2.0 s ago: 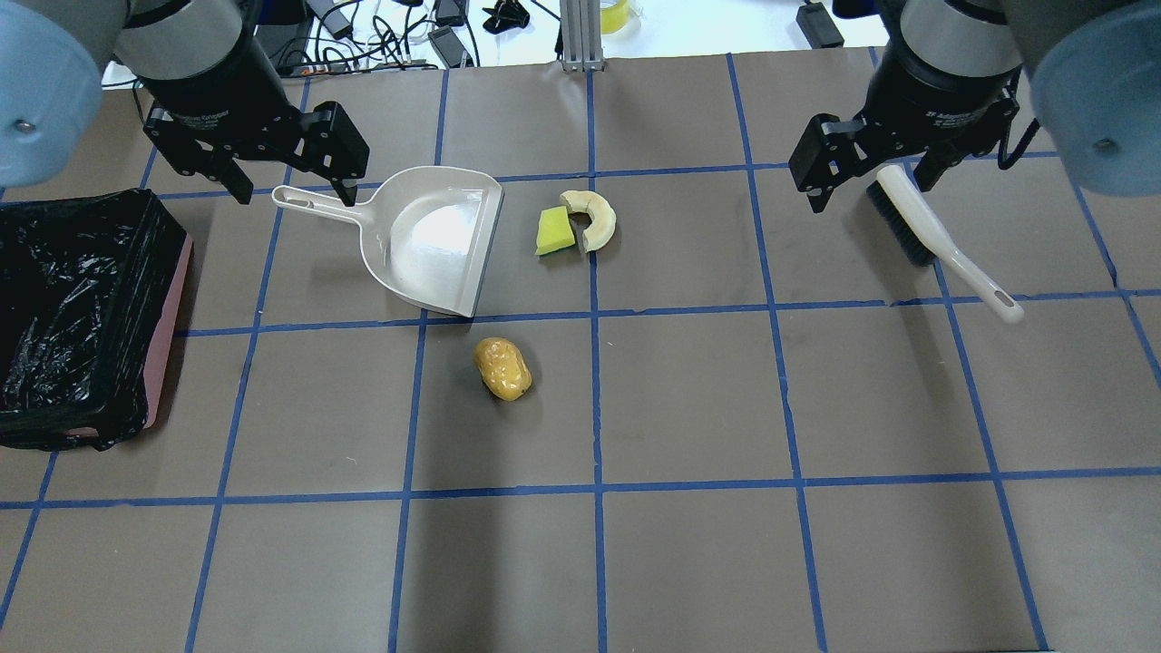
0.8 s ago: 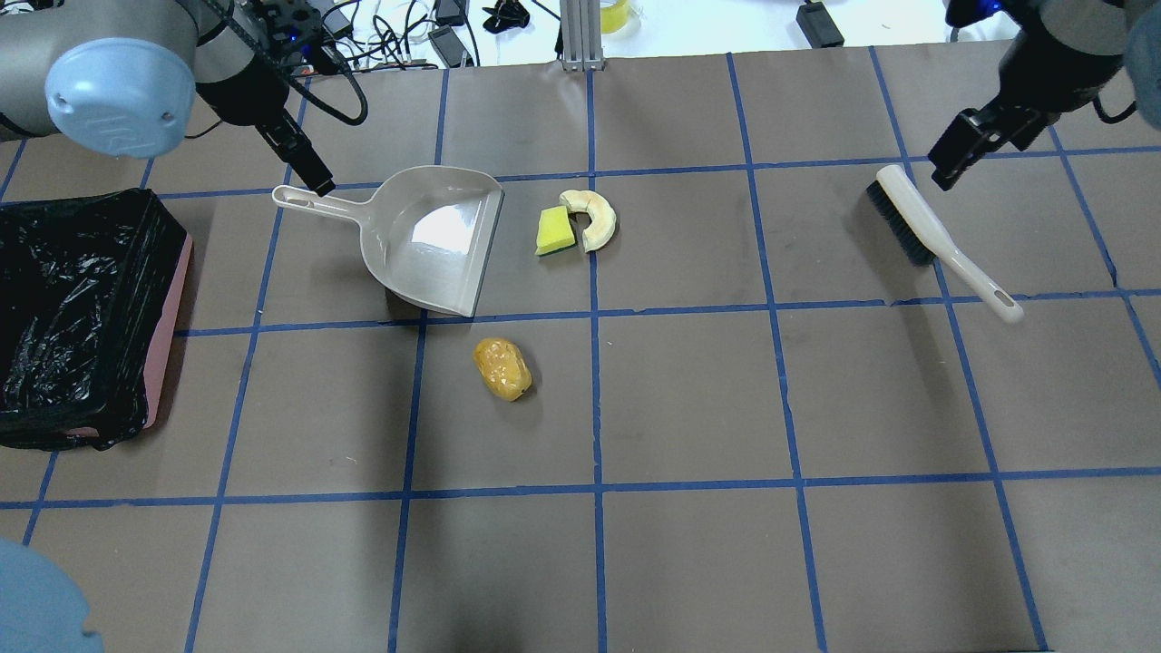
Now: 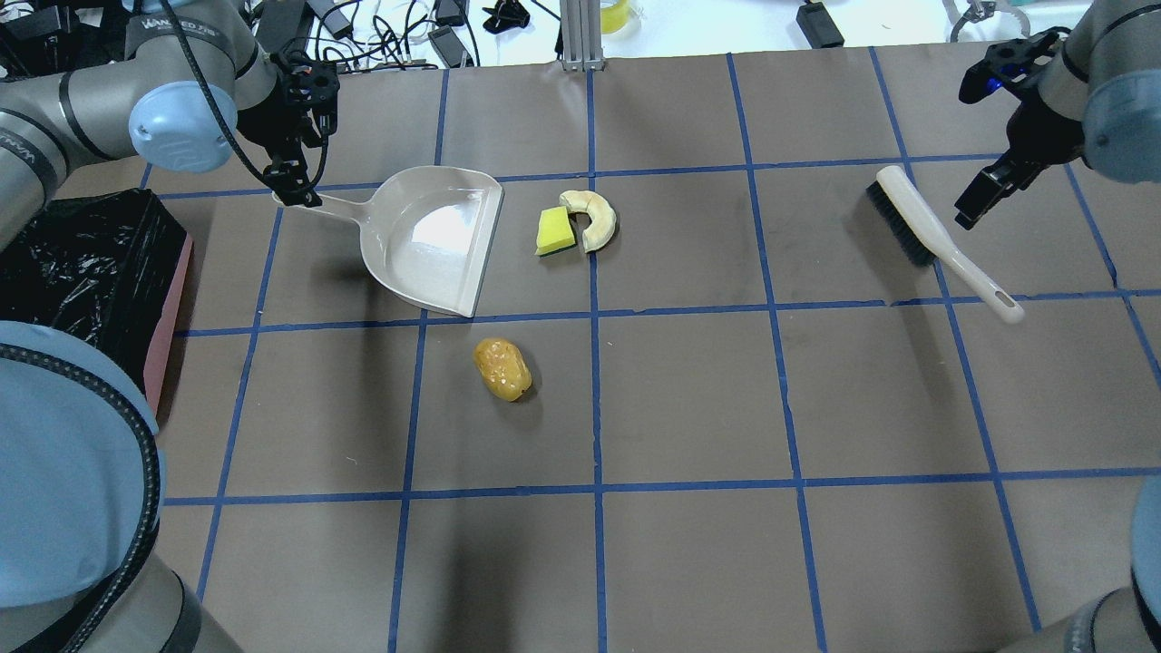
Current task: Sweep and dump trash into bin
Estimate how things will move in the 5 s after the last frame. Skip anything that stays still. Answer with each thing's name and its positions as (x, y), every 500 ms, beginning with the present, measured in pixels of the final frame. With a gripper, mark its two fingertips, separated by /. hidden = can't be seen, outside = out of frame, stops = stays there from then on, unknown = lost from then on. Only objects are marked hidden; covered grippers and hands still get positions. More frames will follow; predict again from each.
white hand brush with black bristles: (936, 236) (936, 236) (936, 236) (936, 236) (935, 239) (938, 230) (886, 217) (796, 222) (713, 236) (655, 241) (600, 243)
robot's left gripper: (317, 150)/(317, 204) (347, 179)/(345, 229) (357, 196)/(355, 244) (365, 203)/(363, 249) (371, 209)/(370, 250) (373, 222)/(372, 239) stops
robot's right gripper: (963, 223)/(1015, 187) (962, 250)/(1011, 218) (960, 272)/(1009, 245) (951, 298)/(1001, 274) (964, 299)/(984, 289) (976, 292)/(992, 286) (927, 272)/(945, 266) (808, 283)/(827, 278) (718, 299)/(738, 296) (650, 310)/(670, 309) (600, 309)/(618, 309)

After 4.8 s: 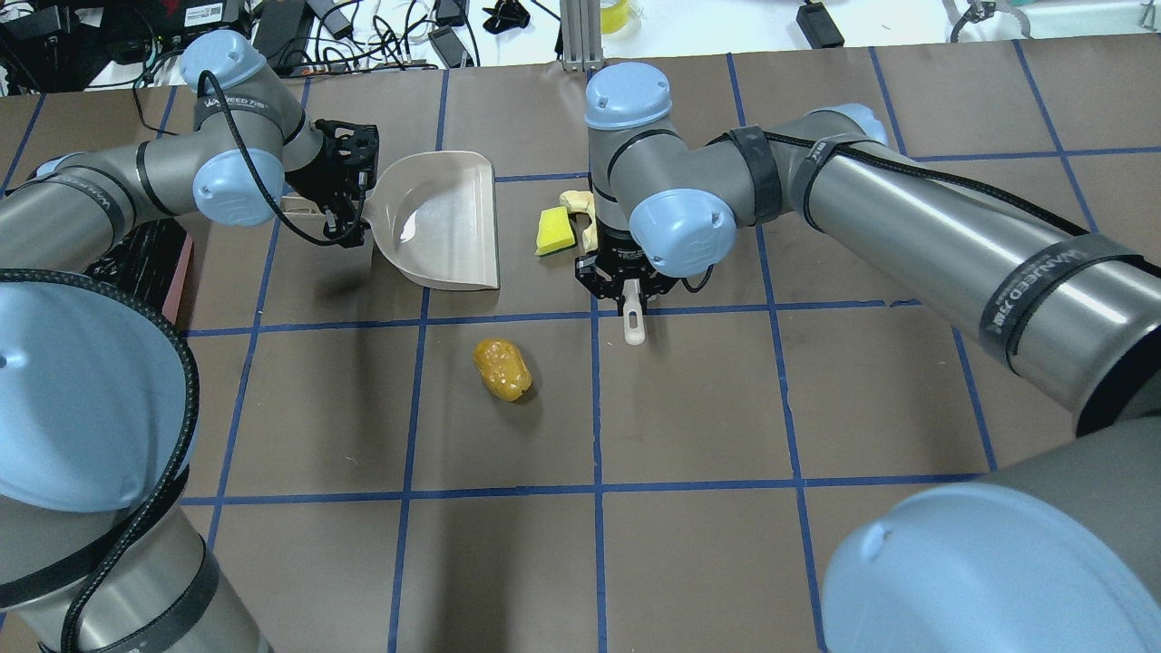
beige dustpan: (424, 219) (424, 220) (424, 223) (423, 223) (414, 227) (391, 258) (390, 323) (388, 341) stops
white hand brush with black bristles: (626, 243) (570, 244) (506, 250) (468, 251) (473, 246) (560, 207) (604, 296) (572, 393) (544, 390) (481, 379) (433, 374)
yellow sponge piece: (555, 230) (532, 230) hidden hidden hidden (390, 287) (388, 349) (390, 366) (385, 368) (385, 368) hidden
pale curved pastry piece: (590, 218) (551, 218) hidden hidden hidden (423, 259) (426, 319) (424, 337) (420, 337) hidden hidden
robot's left gripper: (372, 228)/(372, 232) (373, 230)/(373, 234) (374, 235)/(374, 239) (374, 235)/(374, 239) (365, 236)/(365, 241) (337, 262)/(336, 266) (336, 325)/(335, 329) (332, 346)/(331, 350) stops
robot's right gripper: (623, 311)/(642, 310) (568, 310)/(586, 310) (500, 316)/(518, 318) (445, 318)/(464, 322) (459, 312)/(478, 314) (556, 283)/(577, 283) (605, 367)/(627, 367) (574, 444)/(595, 445) (534, 453)/(554, 455) (458, 439)/(478, 443) (406, 432)/(426, 437)

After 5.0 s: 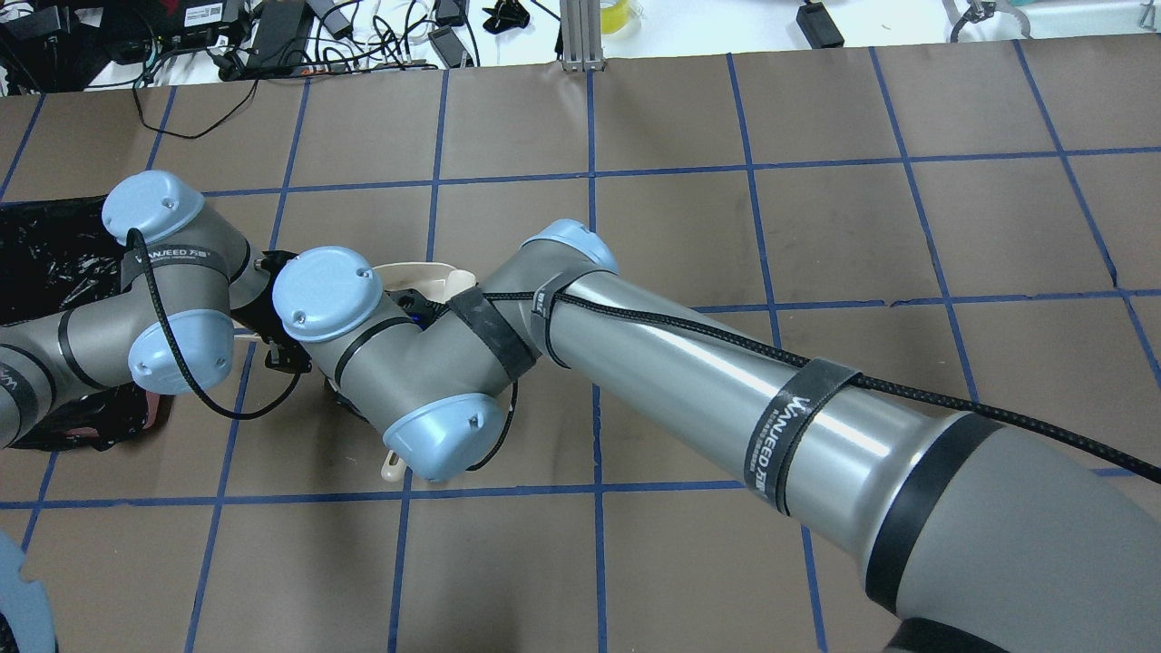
beige dustpan: (385, 341) (373, 324) (362, 307) (292, 263) (158, 192) (69, 205) (0, 236) hidden hidden hidden (0, 214)
white hand brush with black bristles: (428, 374) (488, 327) (548, 280) (667, 228) (851, 171) (910, 173) (934, 191) (932, 208) (927, 222) (927, 225) (929, 243)
yellow sponge piece: hidden hidden hidden (277, 286) (142, 222) hidden hidden hidden hidden (29, 345) (31, 348)
pale curved pastry piece: hidden hidden hidden (301, 245) (167, 177) hidden hidden hidden (16, 281) (96, 290) (96, 290)
orange-brown potato: hidden hidden hidden (334, 270) (198, 198) hidden hidden hidden (60, 330) (83, 365) (83, 365)
robot's left gripper: (327, 345)/(326, 350) (320, 337)/(319, 342) (310, 320)/(309, 324) (278, 286)/(278, 291) (125, 222)/(125, 227) outside outside outside outside outside outside
robot's right gripper: (405, 432)/(425, 437) (421, 427)/(440, 431) (504, 380)/(525, 382) (650, 282)/(673, 281) (855, 227)/(877, 226) (930, 235)/(952, 235) (944, 250)/(965, 250) (941, 265)/(961, 265) (934, 280)/(954, 280) (930, 280)/(957, 280) (920, 279)/(966, 280)

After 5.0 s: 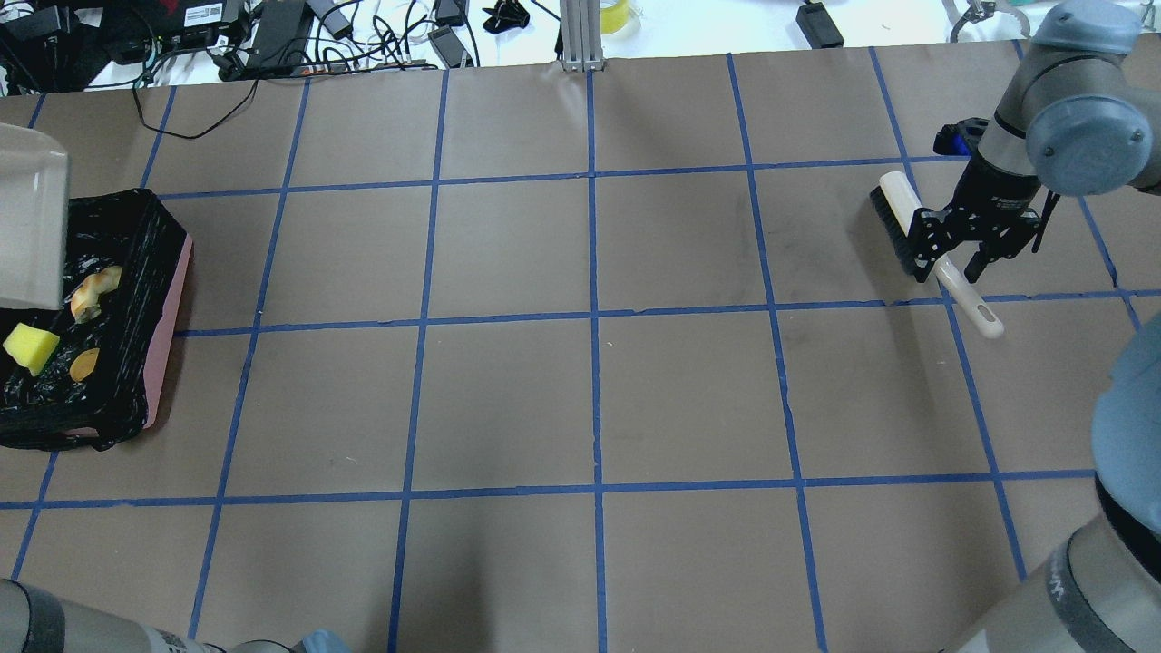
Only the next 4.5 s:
beige dustpan: (0, 214) (159, 156) (342, 157) (407, 180) (422, 204) (425, 216) stops
robot's left gripper: outside (81, 155)/(81, 160) (283, 166)/(283, 171) (354, 185)/(354, 189) (372, 208)/(371, 212) (373, 214)/(372, 219) (374, 202)/(370, 233) (358, 173)/(360, 217) (328, 164)/(365, 201) (252, 188)/(331, 198)
robot's right gripper: (920, 279)/(966, 279) (933, 239)/(1001, 238) (961, 150)/(1049, 141) (882, 130)/(976, 110) (858, 146)/(956, 126) (828, 172)/(922, 153) (811, 174)/(907, 170) (810, 182)/(906, 179) stops

